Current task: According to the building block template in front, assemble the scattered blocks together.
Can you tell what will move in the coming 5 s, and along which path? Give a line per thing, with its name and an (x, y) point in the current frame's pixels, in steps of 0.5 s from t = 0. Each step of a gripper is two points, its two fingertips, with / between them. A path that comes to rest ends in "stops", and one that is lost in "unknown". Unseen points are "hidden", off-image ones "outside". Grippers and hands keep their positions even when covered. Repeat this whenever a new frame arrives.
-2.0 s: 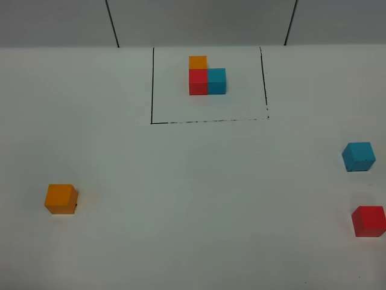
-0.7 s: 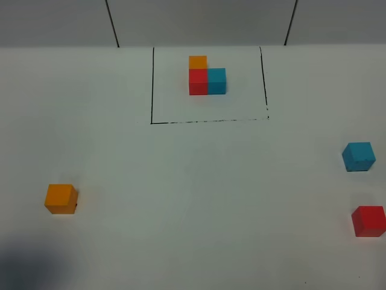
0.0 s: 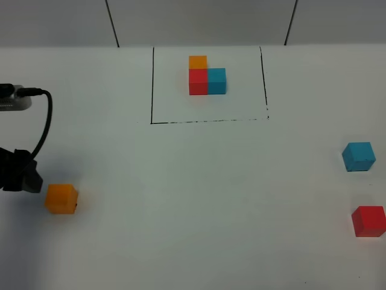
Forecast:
orange cube: (62, 199) (62, 199) (62, 199) (62, 199) (62, 199) (60, 199) (66, 182) (145, 141) (200, 130) (207, 138) (207, 139)
left gripper: (34, 191)/(37, 178) (67, 200)/(71, 183) (72, 204)/(75, 185) (76, 199)/(78, 180) (77, 199)/(80, 182) (69, 199)/(70, 185) (77, 182)/(77, 167) (162, 151)/(148, 134) (210, 145)/(201, 126) (212, 155)/(209, 132) (211, 156)/(209, 132)

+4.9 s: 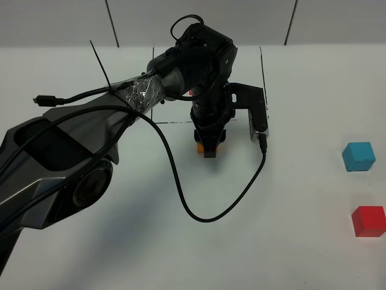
left gripper: (210, 156)/(209, 132) (213, 155)/(209, 131) (213, 141)/(207, 119) (174, 125)/(171, 107) (93, 131)/(95, 114) (28, 135)/(34, 120) outside outside outside outside outside

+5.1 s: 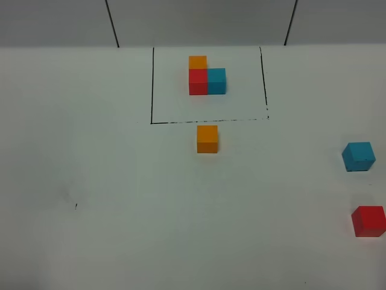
right gripper: outside outside outside outside outside outside outside outside outside (379, 206)/(385, 206) (363, 227)/(385, 226)

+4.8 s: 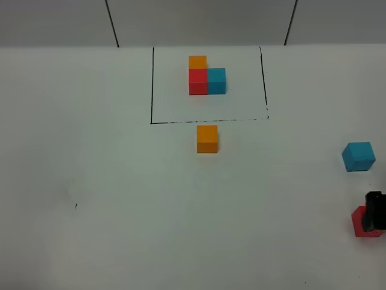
red cube: (369, 221) (369, 221) (360, 217) (352, 213) (288, 189) (244, 172) (224, 168) (214, 169) (209, 169) (207, 165) (206, 165)
right gripper: (367, 228)/(385, 228) (355, 223)/(385, 222) (347, 223)/(378, 222) (340, 223)/(370, 223) (276, 200)/(305, 199) (231, 183)/(259, 182) (210, 180)/(239, 178) (200, 181)/(229, 180) (195, 182)/(224, 179) (193, 178)/(221, 175) (192, 178)/(220, 175)

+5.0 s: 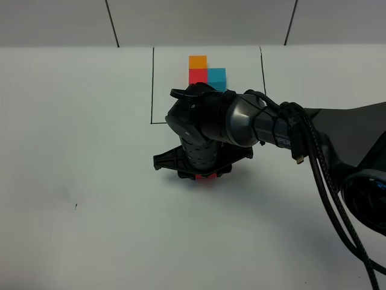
red cube: (206, 165) (206, 165) (206, 164) (206, 162) (206, 159) stops
right gripper: (192, 178)/(220, 175) (193, 178)/(220, 175) (193, 177)/(220, 174) (193, 176)/(220, 173) (193, 174)/(220, 171) (193, 173)/(220, 171) (193, 172)/(220, 171) (192, 170)/(222, 168) (187, 166)/(227, 163) (183, 162)/(232, 158) (228, 152)/(277, 142)

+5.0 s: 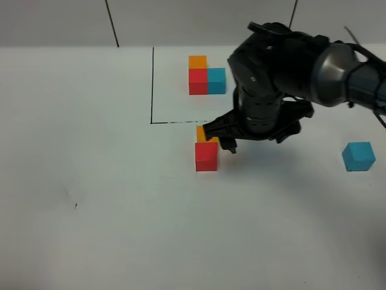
blue cube: (359, 156) (359, 156) (359, 156) (359, 156) (359, 156) (359, 156) (359, 156) (359, 156) (361, 156) (328, 148) (275, 146)
right gripper: (232, 151)/(281, 141) (299, 162)/(349, 157) (336, 163)/(382, 159) (344, 157)/(385, 152) (348, 158)/(385, 152) (348, 157)/(385, 151) (348, 163)/(385, 156) (345, 165)/(380, 158) (353, 170)/(374, 154) (337, 170)/(336, 147) (295, 169)/(283, 145)

